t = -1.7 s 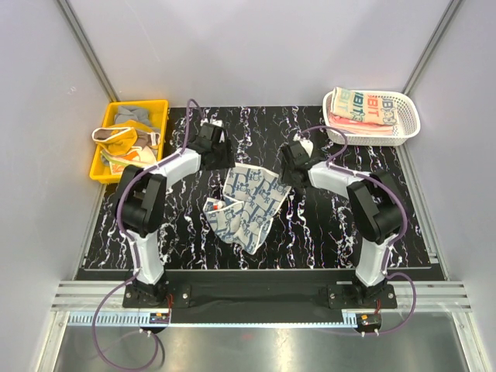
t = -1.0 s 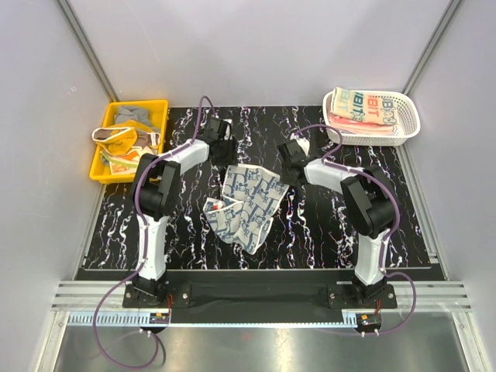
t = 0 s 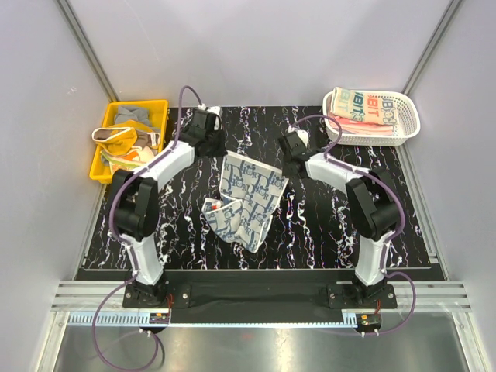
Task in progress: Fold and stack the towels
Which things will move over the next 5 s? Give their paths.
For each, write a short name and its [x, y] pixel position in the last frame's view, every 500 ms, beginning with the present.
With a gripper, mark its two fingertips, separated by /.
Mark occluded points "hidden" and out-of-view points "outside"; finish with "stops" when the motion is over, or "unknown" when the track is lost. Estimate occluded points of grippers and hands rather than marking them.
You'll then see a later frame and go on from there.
blue and white patterned towel: [246, 200] [252, 190] [259, 163] [257, 167] [246, 183] [247, 175] [247, 181] [247, 191] [247, 200] stops
robot's left gripper: [225, 152]/[225, 152] [223, 150]/[223, 150] [216, 147]/[216, 147] [189, 133]/[189, 133] [206, 106]/[206, 106] [214, 117]/[214, 117] [212, 133]/[212, 133] [207, 160]/[207, 160] [207, 183]/[207, 183] [207, 198]/[207, 198] [210, 210]/[210, 210]
robot's right gripper: [290, 174]/[290, 174] [293, 148]/[293, 148] [301, 122]/[301, 122] [318, 108]/[318, 108] [290, 109]/[290, 109] [286, 119]/[286, 119] [286, 131]/[286, 131] [285, 157]/[285, 157] [285, 181]/[285, 181] [285, 196]/[285, 196] [285, 209]/[285, 209]

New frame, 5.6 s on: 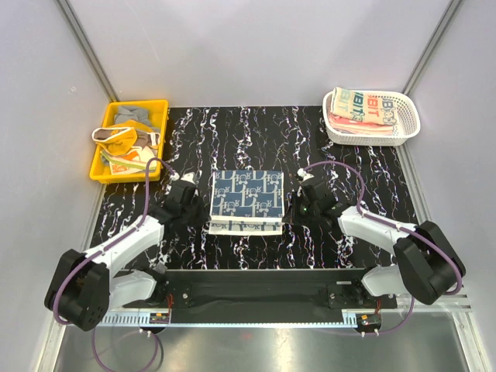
blue and white patterned towel: [246, 203] [246, 204] [245, 206] [245, 206] [245, 206] [247, 203] [250, 199] [251, 197] [252, 194] stops
robot's left gripper: [209, 218]/[209, 218] [206, 216]/[206, 216] [201, 223]/[206, 222] [204, 193]/[214, 191] [209, 181]/[217, 180] [210, 176]/[218, 175] [213, 172]/[222, 170] [218, 168]/[221, 167] [221, 164]/[221, 164] [220, 154]/[220, 154] [216, 169]/[216, 169]
robot's right gripper: [283, 220]/[284, 220] [281, 214]/[281, 214] [277, 231]/[282, 231] [274, 199]/[285, 200] [277, 182]/[288, 183] [280, 176]/[289, 176] [279, 171]/[287, 171] [280, 170]/[284, 170] [285, 166]/[285, 166] [285, 161]/[285, 161] [287, 170]/[287, 170]

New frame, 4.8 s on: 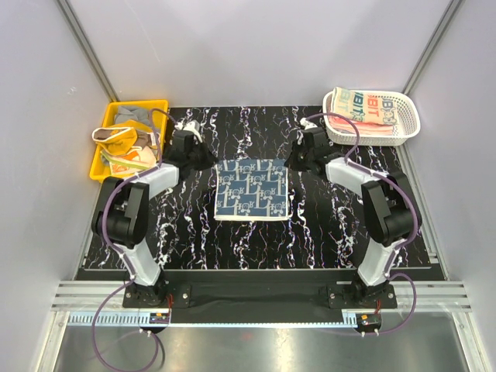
blue and white patterned towel: [252, 190] [252, 198] [252, 201] [252, 201] [251, 204] stops
robot's left gripper: [217, 160]/[217, 160] [215, 178]/[215, 178] [217, 186]/[217, 186] [215, 197]/[215, 197] [214, 204]/[215, 204] [212, 196]/[218, 195] [224, 215]/[226, 214] [224, 216]/[225, 216] [220, 218]/[222, 218] stops
robot's right gripper: [286, 164]/[287, 164] [286, 180]/[286, 180] [288, 193]/[288, 193] [286, 202]/[286, 202] [286, 207]/[289, 207] [284, 197]/[291, 198] [281, 213]/[289, 214] [284, 217]/[290, 218] [276, 203]/[291, 204] [272, 207]/[285, 208] [272, 207]/[275, 207]

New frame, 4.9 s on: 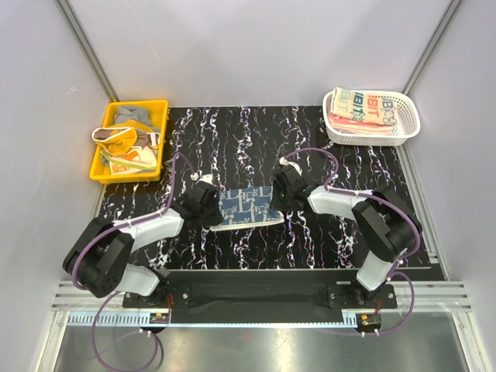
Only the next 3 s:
blue and white patterned towel: [248, 208] [258, 196] [282, 161] [314, 127] [335, 109] [346, 106] [355, 110]
robot's left gripper: [221, 219]/[222, 219] [217, 205]/[227, 203] [205, 192]/[216, 191] [192, 200]/[204, 201] [190, 196]/[202, 198] [192, 199]/[204, 200] [194, 199]/[205, 201]
robot's right gripper: [271, 206]/[276, 207] [285, 201]/[285, 201] [314, 136]/[314, 136] [347, 107]/[347, 107] [360, 99]/[360, 99] [386, 101]/[386, 101] [378, 103]/[398, 102]

